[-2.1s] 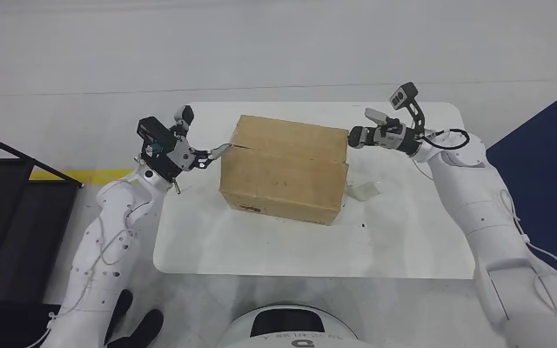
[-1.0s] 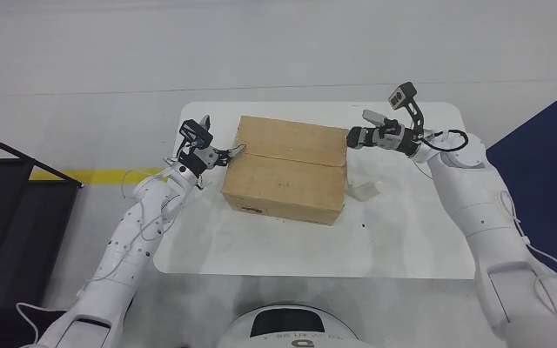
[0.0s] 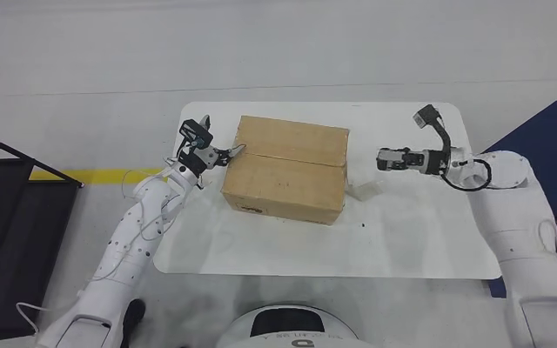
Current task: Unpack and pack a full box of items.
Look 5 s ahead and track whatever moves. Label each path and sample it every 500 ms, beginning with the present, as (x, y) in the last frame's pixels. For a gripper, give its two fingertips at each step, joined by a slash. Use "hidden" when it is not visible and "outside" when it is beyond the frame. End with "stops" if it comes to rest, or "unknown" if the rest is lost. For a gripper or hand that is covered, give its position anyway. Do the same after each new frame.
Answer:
clear packing tape strip: (362, 191) (362, 191) (362, 188) (364, 173) (366, 159) (352, 155) (329, 157) (313, 157) stops
robot's right gripper: (378, 154)/(375, 157) (359, 197)/(381, 182) (341, 193)/(367, 179) (342, 155)/(367, 156) (349, 150)/(370, 151) (330, 151)/(351, 145) (261, 166)/(304, 149) (238, 143)/(278, 129) (261, 133)/(291, 126) (374, 135)/(361, 151) (360, 134)/(344, 156)

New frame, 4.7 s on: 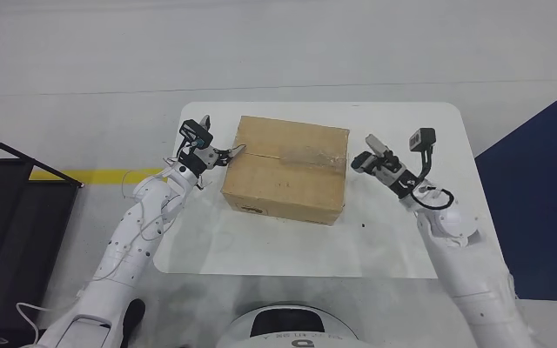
clear packing tape strip: (312, 157) (311, 159) (308, 163) (306, 165) (303, 167) (301, 168) (298, 168) (296, 168) stops
robot's left gripper: (206, 116)/(246, 147) (206, 116)/(246, 147) (206, 116)/(246, 147) (206, 116)/(246, 147) (229, 106)/(267, 154) (268, 125)/(293, 175) (246, 118)/(279, 162) (192, 120)/(241, 151) (175, 129)/(227, 154) (239, 112)/(280, 150) (233, 123)/(272, 160)
robot's right gripper: (368, 135)/(355, 155) (356, 133)/(341, 155) (337, 136)/(327, 159) (315, 132)/(312, 156) (318, 132)/(315, 155) (324, 132)/(320, 155) (326, 135)/(322, 158) (321, 132)/(318, 154) (316, 131)/(315, 152) (325, 130)/(321, 150) (334, 130)/(326, 150)

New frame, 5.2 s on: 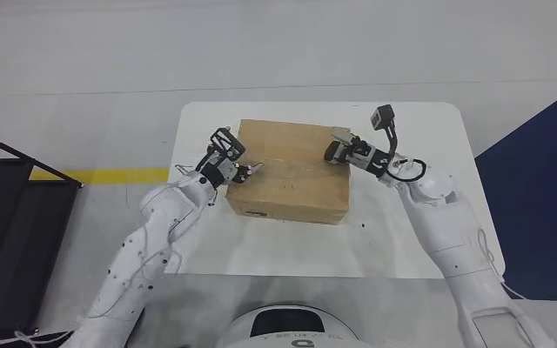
robot's left gripper: (223, 127)/(263, 165) (181, 142)/(229, 170) (149, 140)/(204, 153) (158, 151)/(201, 159) (207, 186)/(197, 165) (222, 180)/(220, 169) (221, 160)/(221, 160) (215, 153)/(215, 153) (219, 158)/(219, 157) stops

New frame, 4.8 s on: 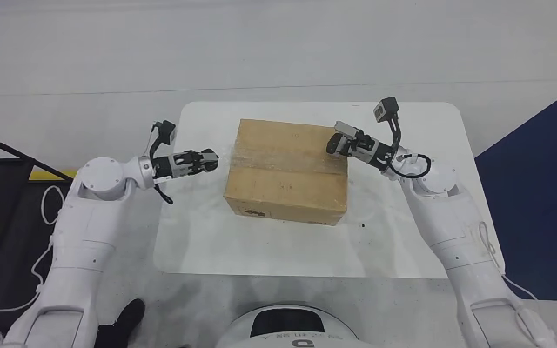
robot's left gripper: (219, 156)/(219, 156) (222, 158)/(223, 158) (227, 160)/(227, 160) (230, 162)/(230, 162) stops
robot's right gripper: (335, 123)/(327, 140) (335, 123)/(327, 140) (335, 123)/(327, 140) (351, 125)/(335, 142) (354, 134)/(339, 154) (330, 141)/(331, 163) (310, 135)/(318, 161) (284, 140)/(301, 164) (267, 144)/(289, 166) (246, 139)/(272, 165) (223, 141)/(255, 164)

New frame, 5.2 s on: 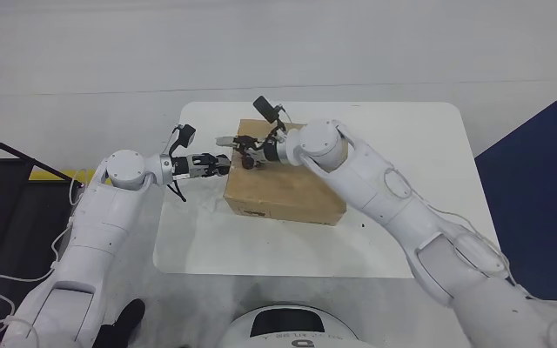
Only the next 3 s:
robot's left gripper: (232, 162)/(232, 162) (232, 162)/(232, 162) (232, 162)/(232, 162) (227, 162)/(227, 161) (196, 163)/(198, 135) (194, 154)/(193, 123) (196, 154)/(195, 122)
robot's right gripper: (215, 140)/(248, 162) (211, 130)/(237, 155) (231, 119)/(246, 146) (231, 119)/(246, 146) (236, 118)/(249, 144) (332, 119)/(317, 137) (374, 126)/(347, 140)

